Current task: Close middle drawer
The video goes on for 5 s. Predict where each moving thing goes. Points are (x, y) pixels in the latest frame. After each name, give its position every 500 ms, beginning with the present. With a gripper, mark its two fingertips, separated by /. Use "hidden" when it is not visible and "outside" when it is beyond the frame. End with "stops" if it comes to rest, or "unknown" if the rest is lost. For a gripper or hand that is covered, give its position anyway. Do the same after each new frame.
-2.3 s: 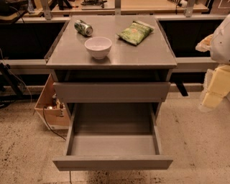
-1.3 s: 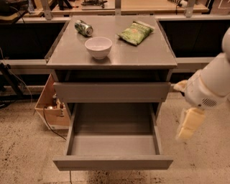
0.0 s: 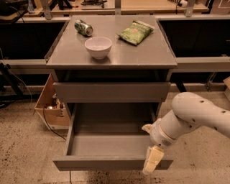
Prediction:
grey drawer: (113, 135) (113, 135) (113, 135) (113, 135) (113, 134) (113, 134) (113, 129) (113, 125) (113, 125) (113, 125) (113, 123)
robot gripper: (142, 128)/(145, 173) (137, 133)/(139, 176) (131, 136)/(131, 176) (125, 138)/(123, 173) (121, 140)/(119, 167) (116, 142)/(115, 162) (114, 137)/(111, 155) (113, 129)/(110, 151) (114, 121)/(110, 156) (109, 127)/(106, 148) (107, 130)/(105, 142)

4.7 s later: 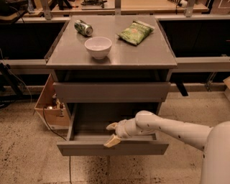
grey drawer: (113, 125) (113, 121) (113, 118) (113, 118) (113, 118) (113, 118) (113, 118) (113, 118) (113, 118) (113, 116) (113, 113)
robot gripper: (107, 128)/(105, 145) (107, 130)/(106, 140) (107, 132)/(107, 135) (108, 134)/(108, 136) (111, 142)/(111, 144) (113, 148)/(112, 151) (114, 147)/(114, 149) (118, 143)/(118, 145) (120, 141)/(119, 143) (118, 138)/(118, 140) (115, 132)/(114, 134)

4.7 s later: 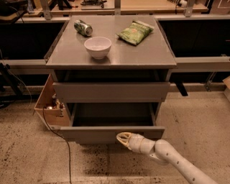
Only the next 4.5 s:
grey drawer: (113, 115) (113, 112) (113, 110) (113, 107) (113, 105) stops
robot gripper: (117, 135)/(117, 137) (114, 130)/(113, 132) (110, 125)/(110, 127) (106, 121)/(106, 123) (102, 117)/(102, 119) (101, 116)/(100, 118) (102, 118)/(101, 119) (108, 124)/(107, 126) (118, 130)/(118, 132) (127, 133)/(126, 135)

